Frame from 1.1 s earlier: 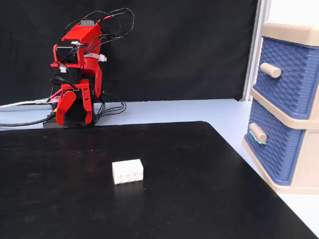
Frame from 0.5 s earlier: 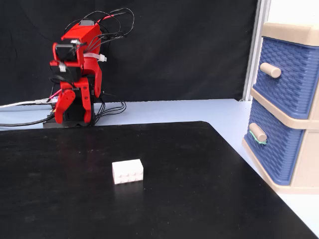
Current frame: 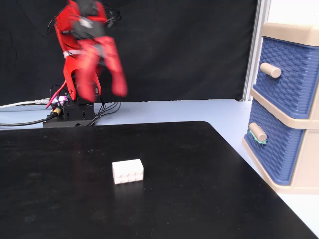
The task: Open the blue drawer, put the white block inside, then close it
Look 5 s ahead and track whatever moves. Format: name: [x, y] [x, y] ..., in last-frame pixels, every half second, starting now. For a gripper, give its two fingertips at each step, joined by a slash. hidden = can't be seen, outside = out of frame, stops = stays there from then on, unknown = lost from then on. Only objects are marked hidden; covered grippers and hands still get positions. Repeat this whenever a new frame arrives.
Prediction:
white toy block: [128, 171] [128, 171] [128, 171] [128, 171] [128, 171] [128, 171] [128, 171] [128, 171] [127, 168] [125, 162] [168, 86]
blue drawer with green-banded handle: [304, 139] [304, 139] [304, 139] [304, 139] [260, 137] [247, 137] stops
red robot gripper: [88, 100]/[121, 95] [143, 114]/[168, 105] [198, 128]/[214, 115] [253, 142]/[261, 125] [204, 137]/[211, 124] [176, 142]/[188, 124] [132, 142]/[146, 136] [119, 159]/[130, 161] [119, 166]/[128, 171] [120, 165]/[126, 172] [157, 87]/[172, 89]

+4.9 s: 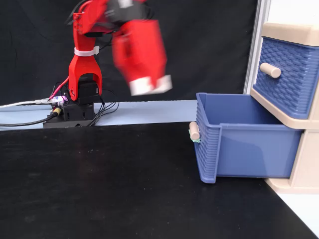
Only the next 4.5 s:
white toy block: [151, 85] [236, 93] hidden hidden hidden hidden hidden hidden hidden hidden
blue drawer with green-banded handle: [247, 137] [247, 137] [247, 137] [249, 137] [264, 138] [300, 139] [304, 139] stops
red robot gripper: [140, 84]/[155, 88] [229, 101]/[243, 94] [169, 72]/[193, 61] [153, 113]/[185, 114] [182, 129]/[213, 127] [232, 137]/[261, 124] [171, 125]/[202, 119] [69, 108]/[103, 109] [62, 121]/[90, 121] [64, 121]/[92, 121]

